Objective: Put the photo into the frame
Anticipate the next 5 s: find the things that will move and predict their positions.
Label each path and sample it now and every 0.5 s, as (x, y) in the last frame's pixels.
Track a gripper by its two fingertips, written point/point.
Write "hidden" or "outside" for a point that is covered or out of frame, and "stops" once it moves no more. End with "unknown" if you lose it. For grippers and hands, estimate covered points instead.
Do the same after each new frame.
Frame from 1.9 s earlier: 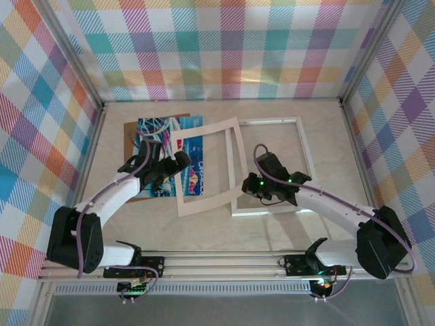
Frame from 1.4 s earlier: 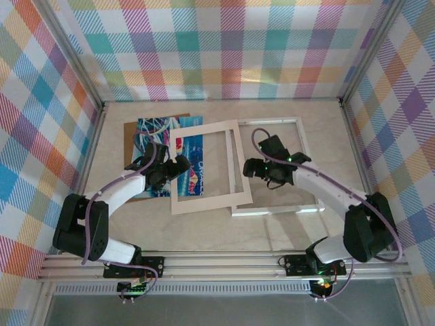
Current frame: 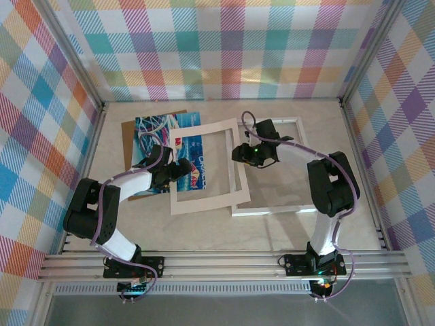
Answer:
cream mat border: (207, 165) (221, 158) (235, 150) (244, 158) (253, 165) (258, 163) (265, 158) (270, 158) (272, 159) stops
robot's left gripper: (170, 181)/(188, 169) (166, 183)/(185, 172) (160, 176)/(179, 164) (166, 176)/(184, 164) stops
robot's right gripper: (233, 158)/(240, 160) (237, 157)/(237, 157) (258, 136)/(258, 136) (279, 147)/(279, 147) (286, 155)/(287, 156) (292, 153)/(292, 153) (296, 146)/(296, 146) (303, 145)/(303, 145) (306, 148)/(307, 148) (310, 154)/(311, 154) (305, 154)/(305, 154)

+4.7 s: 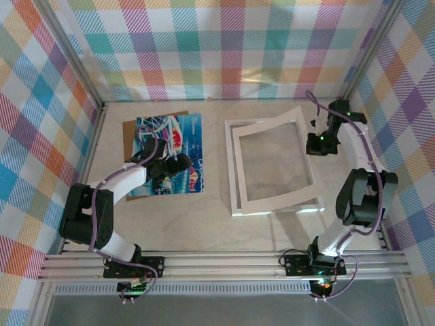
robot's left gripper: (168, 175)/(187, 165) (168, 175)/(187, 165) (168, 175)/(187, 165) (168, 175)/(187, 165) (167, 175)/(186, 164) (164, 173)/(183, 162) (168, 178)/(186, 165) (158, 184)/(172, 168) stops
robot's right gripper: (309, 153)/(310, 153) (305, 152)/(306, 152) (300, 154)/(300, 154) (296, 153)/(306, 156) (305, 148)/(328, 155) (273, 129)/(298, 130) (219, 147)/(242, 142) (204, 165)/(215, 164) (198, 174)/(207, 174) (195, 173)/(203, 173) (179, 160)/(190, 161)

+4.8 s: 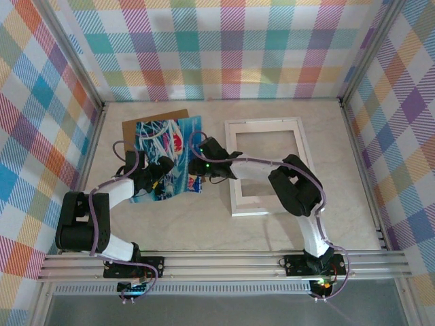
blue photo print: (167, 159) (167, 158) (165, 162) (181, 162) (212, 164) (216, 164) (215, 163) (215, 162) (214, 159) (211, 156) (217, 154)
robot's left gripper: (158, 181)/(172, 166) (158, 181)/(172, 166) (156, 185)/(171, 171) (144, 168)/(161, 153) (172, 169)/(195, 168) (226, 179)/(244, 196) (233, 176)/(248, 191) (236, 178)/(244, 186) (242, 184)/(243, 184) (233, 161)/(233, 161) (243, 75)/(243, 75)
robot's right gripper: (190, 169)/(200, 170) (179, 160)/(190, 162) (191, 160)/(193, 160) (209, 156)/(209, 156) (245, 155)/(245, 155) (247, 154)/(247, 155) (247, 156)/(247, 156) (246, 154)/(247, 154) (243, 142)/(248, 146) (276, 110)/(295, 121) (284, 132)/(303, 145)

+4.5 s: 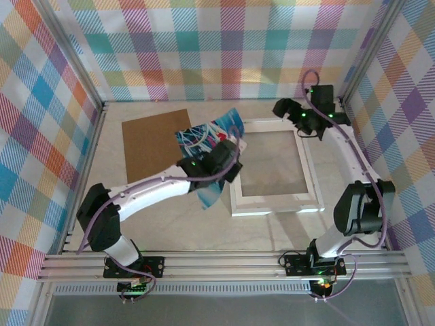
blue photo print: (211, 156) (217, 154) (222, 151) (228, 148) (226, 149) (224, 151) (221, 151) (218, 148) (221, 152) (239, 155) (257, 159)
robot's left gripper: (233, 160)/(233, 160) (243, 75)/(243, 75) (209, 158)/(209, 158) (201, 164)/(201, 164) (196, 171)/(196, 171) (195, 167)/(195, 166) (191, 171)/(192, 170) (194, 176)/(196, 170) (181, 181)/(193, 161) (168, 172)/(184, 155) (178, 167)/(196, 153)
robot's right gripper: (277, 110)/(296, 121) (284, 132)/(303, 145) (278, 141)/(294, 154) (260, 164)/(274, 178) (251, 167)/(260, 180) (244, 165)/(253, 180) (247, 163)/(250, 170) (247, 156)/(247, 156) (248, 144)/(248, 144) (276, 153)/(276, 153) (298, 170)/(298, 170)

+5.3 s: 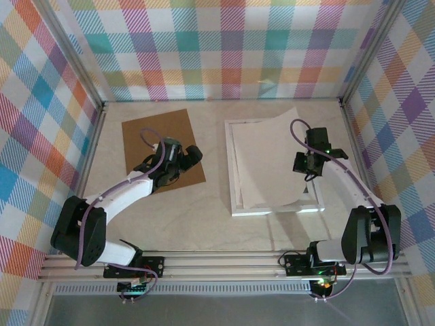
brown backing board: (161, 153) (161, 153) (161, 153) (161, 153) (161, 153) (161, 153) (161, 153) (163, 162) (164, 167) stops
robot's left gripper: (179, 167)/(197, 154) (179, 167)/(197, 154) (179, 168)/(196, 155) (178, 169)/(195, 156) (177, 169)/(195, 156) (169, 167)/(187, 154) (165, 172)/(183, 158) (170, 187)/(187, 173) (131, 176)/(146, 157) (124, 191)/(137, 172) (126, 190)/(138, 171)
robot's right gripper: (303, 165)/(303, 166) (297, 165)/(297, 165) (292, 168)/(292, 168) (287, 167)/(296, 171) (291, 165)/(314, 173) (295, 155)/(318, 163) (266, 145)/(285, 154) (240, 147)/(259, 153) (200, 159)/(217, 160) (190, 167)/(207, 167) (188, 168)/(205, 167)

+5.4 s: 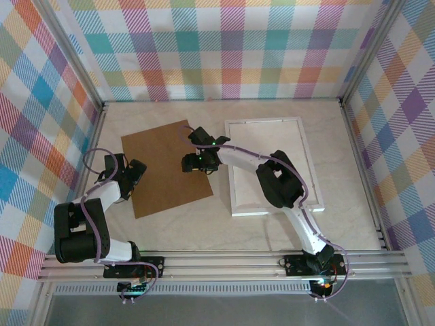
brown backing board: (164, 167) (164, 167) (167, 164) (187, 165) (195, 166) (203, 164) (207, 164) (207, 164) (206, 161) (205, 156) (218, 144)
robot's left gripper: (131, 188)/(142, 169) (131, 188)/(143, 169) (133, 188)/(145, 169) (153, 182)/(168, 165) (158, 180)/(173, 164) (169, 178)/(184, 163) (169, 179)/(184, 164) (169, 179)/(185, 164) (169, 179)/(185, 164) (168, 179)/(184, 164) (167, 163)/(187, 151)
robot's right gripper: (186, 169)/(203, 168) (185, 168)/(202, 168) (183, 160)/(201, 161) (205, 171)/(224, 172) (210, 174)/(230, 174) (221, 162)/(244, 166) (229, 156)/(247, 160) (225, 159)/(241, 164) (227, 153)/(236, 158) (221, 154)/(221, 154) (253, 129)/(254, 130)

